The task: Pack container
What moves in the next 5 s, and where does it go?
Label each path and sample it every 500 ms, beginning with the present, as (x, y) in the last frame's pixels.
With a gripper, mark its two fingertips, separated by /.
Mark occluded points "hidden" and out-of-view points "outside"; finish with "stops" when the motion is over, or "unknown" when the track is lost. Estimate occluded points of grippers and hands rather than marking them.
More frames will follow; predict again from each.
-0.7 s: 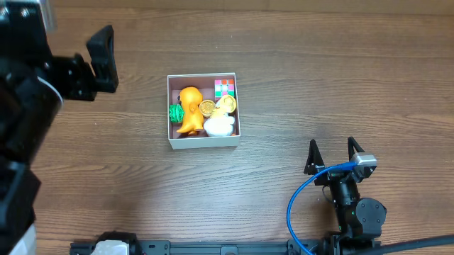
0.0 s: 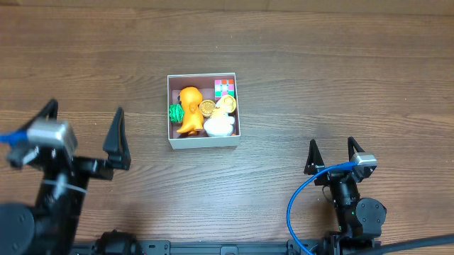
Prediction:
robot's left gripper: (59, 101)/(119, 109) (62, 132)/(117, 134) (58, 136)/(115, 137) (64, 131)/(117, 131) (77, 131)/(124, 129) (89, 135)/(132, 133) (97, 142)/(137, 140) stops

